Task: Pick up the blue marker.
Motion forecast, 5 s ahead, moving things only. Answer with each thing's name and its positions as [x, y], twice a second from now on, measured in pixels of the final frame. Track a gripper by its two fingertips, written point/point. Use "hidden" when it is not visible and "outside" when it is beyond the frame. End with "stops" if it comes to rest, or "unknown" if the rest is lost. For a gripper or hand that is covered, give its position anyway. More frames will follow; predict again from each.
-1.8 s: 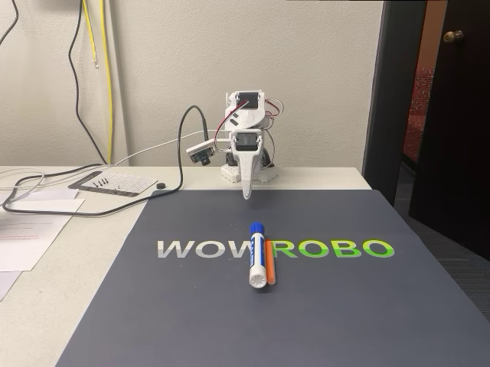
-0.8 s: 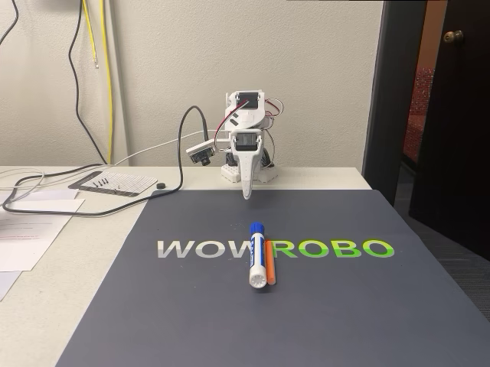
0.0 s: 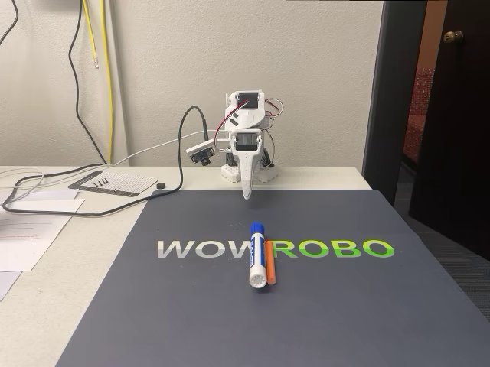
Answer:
gripper: [247, 198]/[247, 198] [247, 198]/[247, 198] [250, 179]/[250, 179] [251, 139]/[251, 139] [251, 147]/[251, 147] [260, 182]/[262, 182] [263, 205]/[283, 205] [253, 224]/[281, 225] [233, 244]/[260, 246] [237, 258]/[263, 260] [246, 260]/[269, 261]

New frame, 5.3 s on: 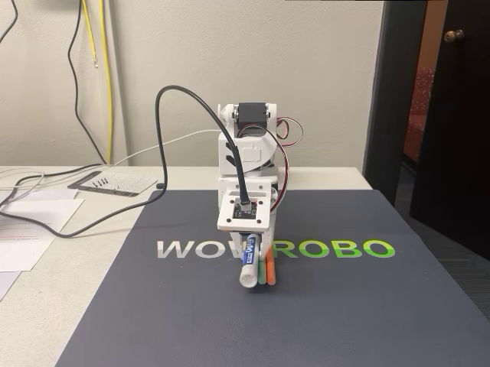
blue marker: [251, 253] [251, 252] [255, 226] [261, 164] [268, 89] [270, 35] [266, 15] [260, 56] [254, 115] [252, 154] [251, 167]
yellow chalk stick: hidden [221, 263] [198, 263] [187, 262] [185, 262] stops
gripper: [247, 260]/[257, 260] [248, 260]/[256, 260] [249, 235]/[258, 235] [264, 169]/[271, 167] [269, 99]/[272, 93] [259, 48]/[260, 39] [259, 33]/[258, 25] [252, 68]/[251, 62] [249, 125]/[248, 121] [247, 160]/[246, 156] [246, 175]/[245, 171]

